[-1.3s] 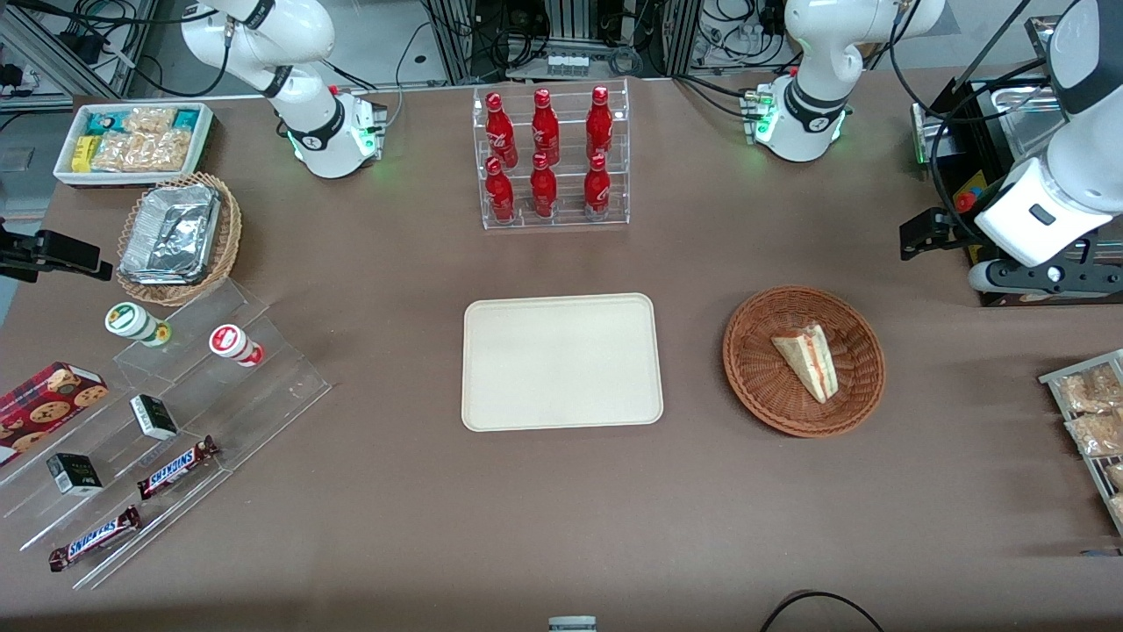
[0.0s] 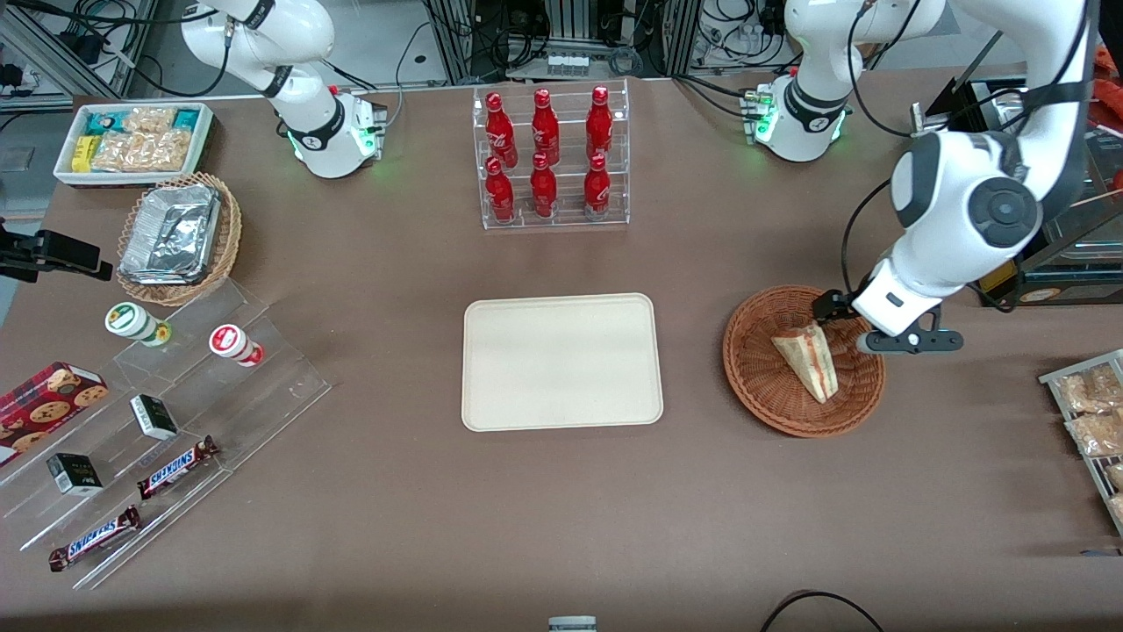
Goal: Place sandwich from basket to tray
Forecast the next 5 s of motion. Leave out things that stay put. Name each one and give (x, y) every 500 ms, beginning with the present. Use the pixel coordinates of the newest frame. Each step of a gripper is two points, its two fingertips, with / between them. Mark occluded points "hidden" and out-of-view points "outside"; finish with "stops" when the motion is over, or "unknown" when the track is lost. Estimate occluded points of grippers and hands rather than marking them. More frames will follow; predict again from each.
triangular sandwich: (809, 360) (809, 360) (809, 360) (809, 362) (809, 364) (819, 369) (803, 376) (723, 380) (643, 380) (587, 371) (568, 365)
gripper: (822, 322)/(876, 321) (802, 336)/(848, 319) (801, 349)/(835, 321) (792, 351)/(825, 323) (792, 349)/(818, 329) (810, 350)/(822, 342) (805, 352)/(813, 349) (722, 352)/(731, 350) (634, 348)/(642, 346) (571, 341)/(579, 339) (559, 340)/(567, 338)

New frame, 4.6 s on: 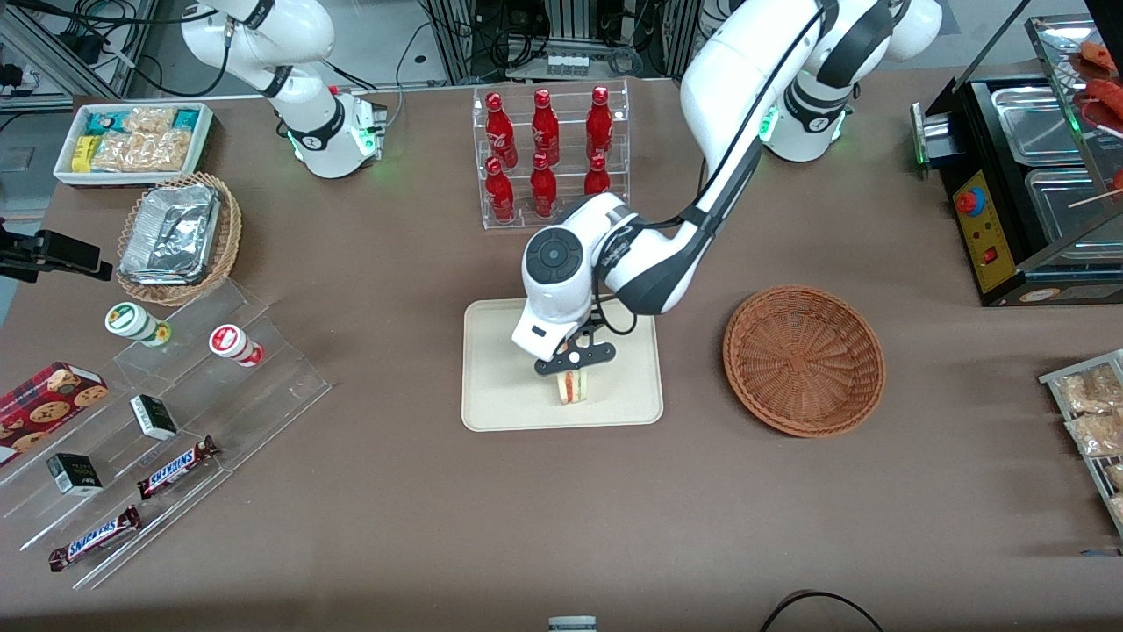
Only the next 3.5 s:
gripper: (564, 342)/(572, 340) (559, 340)/(567, 338) (553, 339)/(564, 335) (528, 345)/(573, 331) (581, 361)/(636, 351) (692, 385)/(751, 378) (783, 365)/(846, 361) (824, 323)/(891, 322)

